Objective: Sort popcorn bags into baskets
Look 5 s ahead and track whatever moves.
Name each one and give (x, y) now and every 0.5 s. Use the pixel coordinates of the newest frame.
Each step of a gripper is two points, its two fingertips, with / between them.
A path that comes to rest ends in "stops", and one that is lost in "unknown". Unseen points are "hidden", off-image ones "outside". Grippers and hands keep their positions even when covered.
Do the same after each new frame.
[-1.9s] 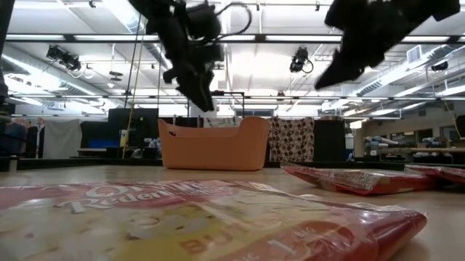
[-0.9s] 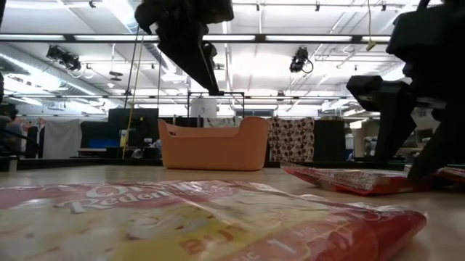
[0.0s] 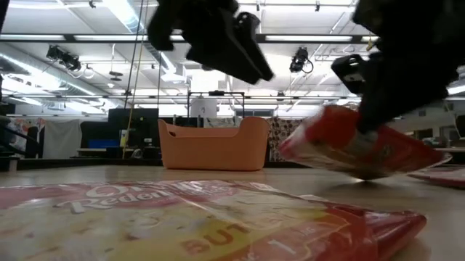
red popcorn bag: (360, 144) (340, 112) (319, 101) (254, 52) (206, 78) (194, 103) hidden hidden hidden hidden hidden
red and yellow popcorn bag: (196, 222) (196, 222) (196, 222) (196, 222) (196, 222) (196, 222) (196, 222) (196, 222) (196, 222) (190, 222) (174, 222)
robot's left gripper: (271, 77)/(260, 81) (289, 114)/(278, 126) (285, 118)/(283, 120) (236, 65)/(236, 66) (198, 83)/(199, 83) (185, 104)/(186, 105) (194, 121)/(199, 124) (233, 114)/(239, 111) (255, 90)/(247, 81) (245, 111)/(210, 98) (241, 195)/(197, 199)
robot's right gripper: (356, 129)/(355, 129) (322, 78)/(322, 78) (304, 60)/(303, 61) (322, 42)/(316, 53) (316, 78)/(312, 83) (301, 85)/(299, 89) (303, 85)/(300, 89) (317, 92)/(312, 96) (385, 126)/(370, 128) (402, 123)/(385, 125) (395, 125)/(380, 125)

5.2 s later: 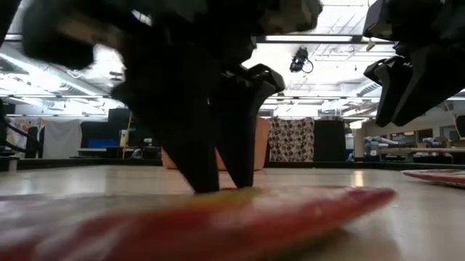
red and yellow popcorn bag: (167, 223) (174, 218) (181, 213) (192, 194) (203, 171) (203, 170) (203, 169) (203, 168) (198, 157) (196, 127) (210, 86)
robot's left gripper: (247, 187)/(217, 198) (220, 145)/(214, 155) (261, 116)/(225, 102) (226, 186)/(208, 196) (225, 138)/(223, 145) (234, 138)/(239, 152) (220, 158)/(224, 176) (198, 160)/(198, 175) (189, 163)/(189, 164) (182, 110)/(182, 110) (199, 54)/(199, 54)
robot's right gripper: (395, 125)/(380, 125) (396, 126)/(381, 126) (401, 130)/(386, 129) (398, 128)/(382, 128) (394, 128)/(380, 127) (394, 124)/(380, 124) (392, 122)/(378, 122) (387, 119)/(373, 119) stops

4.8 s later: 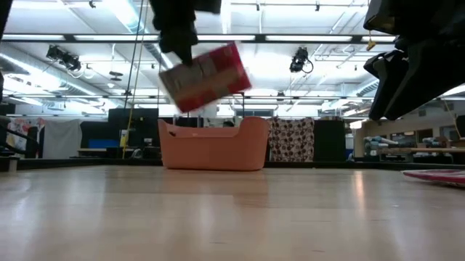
red and yellow popcorn bag: (205, 78) (219, 99) (207, 131) stops
red popcorn bag: (443, 177) (443, 177) (443, 177) (443, 177) (394, 181) (338, 182) (314, 181) (318, 180) (329, 178) (305, 141) (272, 95)
robot's left gripper: (189, 68)/(189, 68) (207, 84)/(207, 84) (202, 112)/(202, 117) (224, 86)/(222, 95) (202, 73)/(197, 74) (198, 83)/(189, 80) (231, 129)/(216, 142) (258, 158)/(238, 184) (255, 185)/(249, 192) (251, 159)/(251, 159) (235, 53)/(235, 54)
robot's right gripper: (387, 118)/(373, 119) (384, 117)/(370, 117) (389, 120)/(374, 120) outside outside/(447, 174) (350, 104)/(338, 103) (413, 105)/(395, 104) (421, 95)/(403, 94) (415, 92)/(397, 92) (413, 92)/(396, 91) (409, 97)/(393, 94)

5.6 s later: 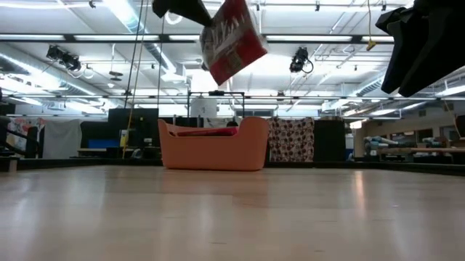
red popcorn bag: (232, 40) (223, 77) (213, 115) (209, 130) stops
red popcorn bag: hidden hidden hidden hidden hidden hidden hidden (452, 200) (359, 184) (334, 180) (334, 180)
robot's left gripper: (213, 26)/(213, 26) (209, 71)/(209, 71) (199, 117)/(199, 118) (214, 97)/(208, 96) (211, 92)/(206, 89) (232, 63)/(223, 59) (232, 45)/(221, 34) (245, 50)/(234, 41) (253, 52)/(247, 47) (253, 75)/(250, 77) (274, 121)/(270, 137)
robot's right gripper: (401, 95)/(386, 92) (392, 89)/(378, 87) (394, 88)/(379, 88) outside outside (394, 154)/(374, 152) outside outside (326, 123)/(315, 120) (448, 134)/(425, 130) outside/(439, 146)

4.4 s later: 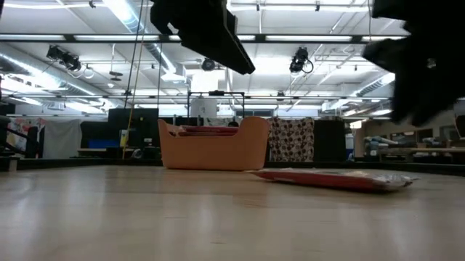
red popcorn bag: (334, 180) (334, 180) (334, 180) (334, 174) (314, 142) (286, 80) (244, 102) (219, 115) (210, 125) stops
robot's left gripper: (252, 72)/(249, 73) (270, 111)/(265, 123) (275, 156)/(269, 177) (265, 186)/(264, 189) (254, 134)/(254, 134) (246, 63)/(246, 63) (221, 91)/(221, 91) (197, 110)/(197, 110) (190, 102)/(190, 106) (166, 104)/(165, 104) (165, 85)/(163, 82)
robot's right gripper: (413, 125)/(395, 122) outside/(445, 146) (439, 155)/(419, 148) (449, 156)/(426, 149) outside/(446, 148) outside/(445, 138) outside/(445, 135) (460, 134)/(438, 132) outside/(455, 118) (434, 69)/(415, 79) outside/(374, 9)

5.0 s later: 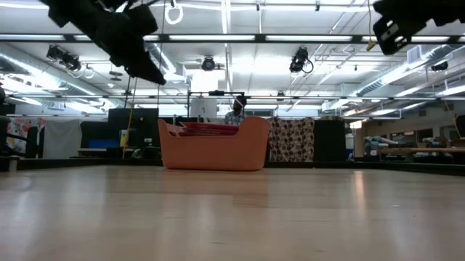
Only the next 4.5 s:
robot's left gripper: (165, 85)/(163, 82) (156, 67)/(154, 61) (142, 54)/(139, 47) (127, 39)/(124, 34) (116, 31)/(115, 31) (123, 42)/(122, 41) stops
robot's right gripper: outside/(374, 9) outside/(360, 0) (363, 4)/(358, 11) (368, 32)/(366, 36) (383, 45)/(380, 48) (382, 60)/(378, 63) stops

